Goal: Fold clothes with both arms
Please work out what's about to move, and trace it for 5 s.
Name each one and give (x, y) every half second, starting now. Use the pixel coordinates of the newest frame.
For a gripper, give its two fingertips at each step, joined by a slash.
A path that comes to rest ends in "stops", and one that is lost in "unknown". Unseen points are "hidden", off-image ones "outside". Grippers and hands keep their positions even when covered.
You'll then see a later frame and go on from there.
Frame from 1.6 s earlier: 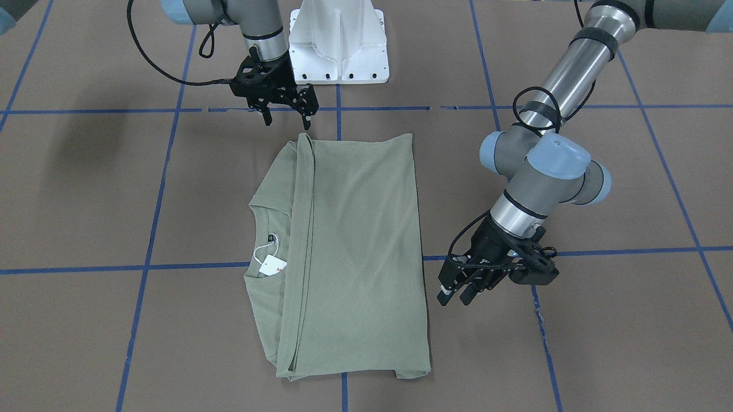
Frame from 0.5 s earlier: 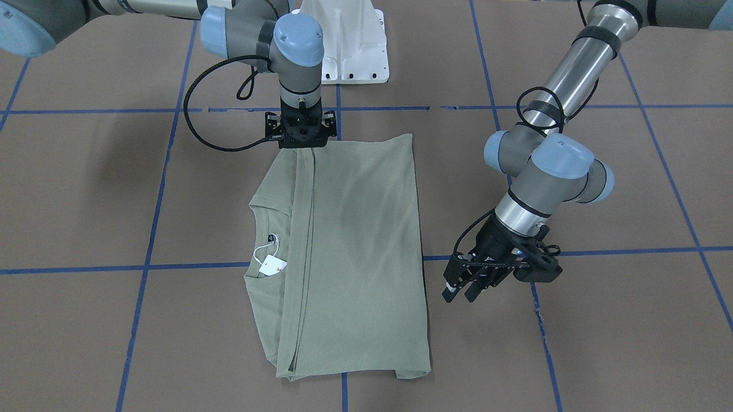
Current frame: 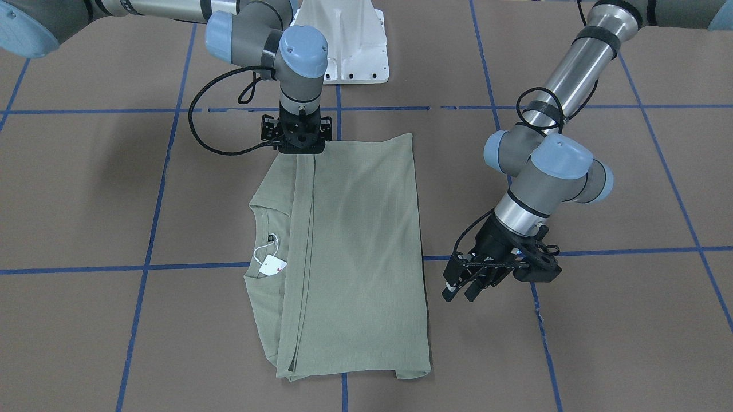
robot's left gripper: (467, 300)/(445, 300) (466, 300)/(445, 300) (467, 300)/(445, 300) (467, 299)/(445, 299) (466, 299)/(444, 299) (467, 295)/(445, 294) (469, 285)/(448, 284) stops
robot's right gripper: (314, 146)/(277, 146) (316, 144)/(279, 144) (315, 144)/(278, 145) (301, 148)/(263, 148) (250, 135)/(211, 135) (272, 134)/(232, 136) (304, 149)/(267, 153) (308, 158)/(279, 162) (307, 156)/(285, 159) (304, 155)/(289, 157) (293, 156)/(293, 156)

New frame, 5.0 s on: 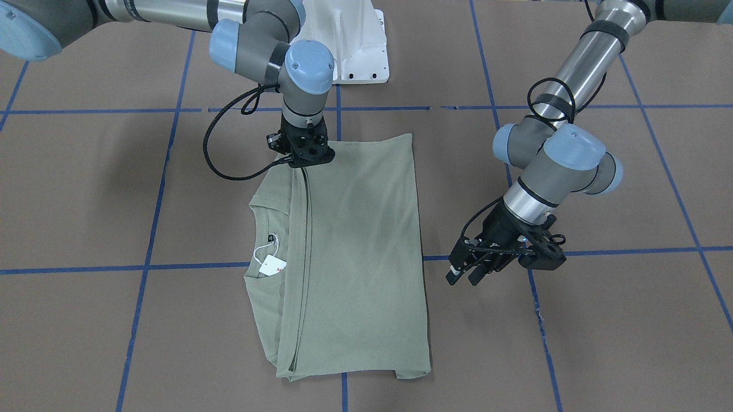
robot's left gripper: (470, 284)/(449, 283) (469, 284)/(448, 283) (469, 285)/(448, 284) (469, 285)/(449, 284) (469, 285)/(448, 284) (471, 285)/(450, 284) (472, 285)/(451, 284) (473, 286)/(452, 285) (474, 282)/(453, 280) (482, 281)/(461, 280) (483, 281)/(463, 280)
robot's right gripper: (294, 156)/(294, 156) (278, 149)/(277, 149) (278, 144)/(266, 145) (281, 156)/(242, 161) (286, 210)/(245, 215) (287, 249)/(244, 254) (261, 279)/(217, 286) (220, 303)/(170, 313) (263, 258)/(218, 256) (295, 193)/(259, 182) (304, 156)/(274, 142)

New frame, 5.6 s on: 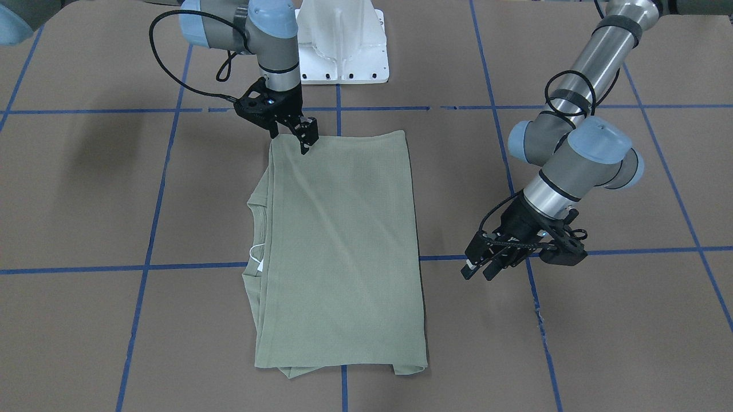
robot's left gripper: (485, 279)/(464, 278) (485, 279)/(464, 277) (485, 279)/(464, 277) (484, 278)/(463, 276) (483, 276)/(462, 274) (487, 257)/(467, 255) (450, 197)/(435, 197) (412, 145)/(396, 147) (404, 137)/(389, 140) (400, 135)/(388, 138) (396, 136)/(390, 137)
robot's right gripper: (303, 152)/(275, 137) (301, 154)/(276, 138) (300, 156)/(277, 142) (289, 152)/(285, 150) (289, 149)/(288, 148) (287, 143)/(285, 141) (282, 139)/(280, 138) stops

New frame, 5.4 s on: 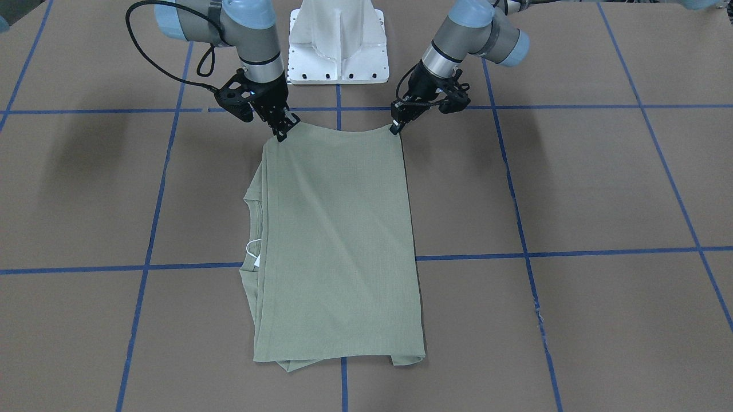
olive green t-shirt: (336, 247) (334, 228) (333, 209) (332, 190) (334, 209) (336, 226) (337, 231) stops
robot's left gripper: (392, 135)/(391, 135) (382, 118)/(381, 118) (372, 66)/(372, 66) (375, 75)/(375, 75) (394, 140)/(393, 140) (408, 200)/(408, 200) (419, 252)/(417, 253) (466, 296)/(446, 301) (490, 296)/(468, 298) (591, 272)/(566, 266) outside/(711, 235)
robot's right gripper: (282, 139)/(280, 138) (281, 134)/(279, 133) (273, 105)/(271, 103) (268, 116)/(266, 115) (276, 173)/(274, 171) (288, 221)/(287, 219) (292, 252)/(289, 249) (241, 311)/(217, 297) (178, 328)/(140, 313) (17, 323)/outside outside

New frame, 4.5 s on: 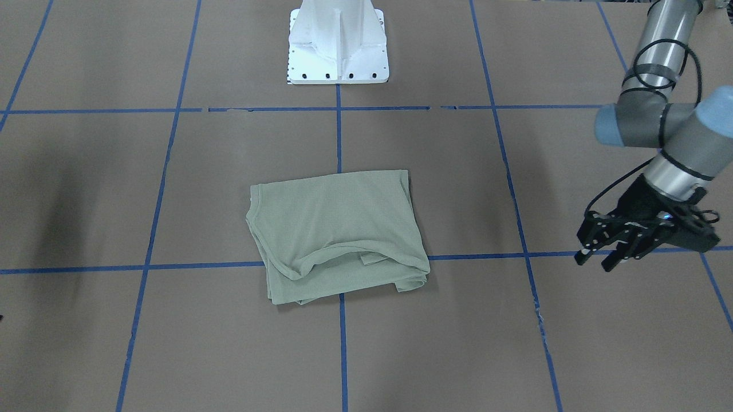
robot's left gripper: (602, 270)/(577, 264) outside/(723, 233) outside outside outside outside outside stops
robot's right gripper: (1, 320)/outside outside outside outside outside outside outside outside outside outside outside

